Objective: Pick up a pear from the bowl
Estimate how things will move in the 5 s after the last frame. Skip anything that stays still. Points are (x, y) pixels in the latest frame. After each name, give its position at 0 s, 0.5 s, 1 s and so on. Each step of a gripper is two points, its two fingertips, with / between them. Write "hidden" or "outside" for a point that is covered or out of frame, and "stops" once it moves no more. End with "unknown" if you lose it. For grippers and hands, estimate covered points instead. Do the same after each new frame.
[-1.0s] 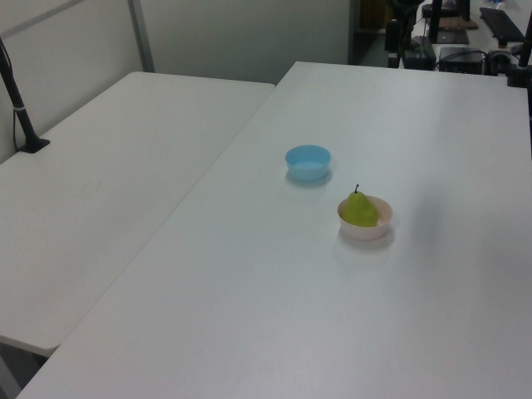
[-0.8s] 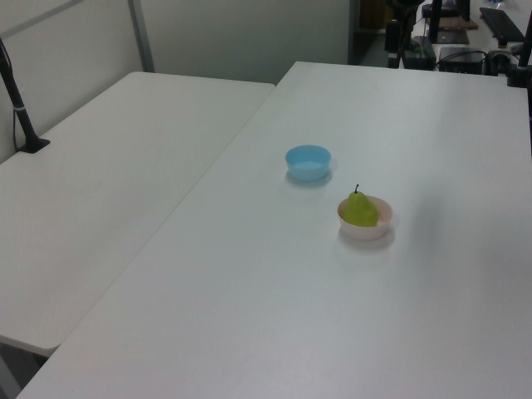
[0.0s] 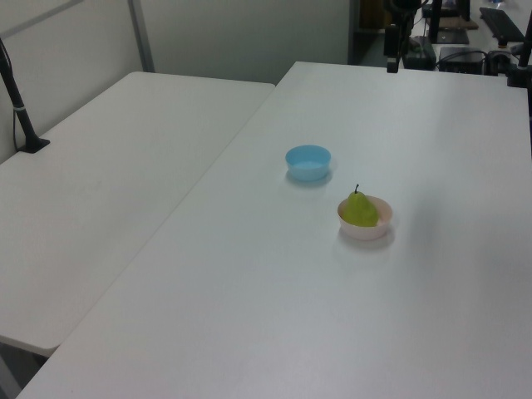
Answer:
green pear: (360, 212) (360, 212) (360, 212) (360, 212) (360, 212) (360, 212) (359, 213) (358, 210) (361, 186) (371, 150) (380, 130)
gripper: (403, 55)/(393, 73) (392, 72)/(387, 91) (385, 100)/(384, 120) (371, 146)/(370, 167) (369, 173)/(368, 195) (365, 195)/(365, 216) (362, 208)/(362, 225) (361, 208)/(361, 224) (362, 177)/(361, 193) (373, 146)/(370, 160) (389, 117)/(384, 129)

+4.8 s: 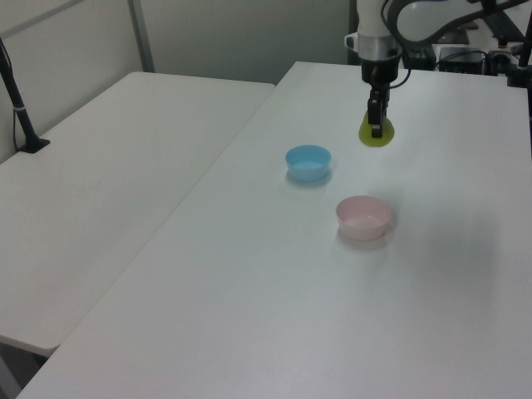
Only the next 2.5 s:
green pear: (377, 130) (384, 133) (380, 151) stops
gripper: (382, 124)/(378, 136) (389, 129)/(384, 140) (386, 145)/(381, 157) (387, 130)/(379, 148) (387, 89)/(377, 107) (386, 70)/(378, 87)

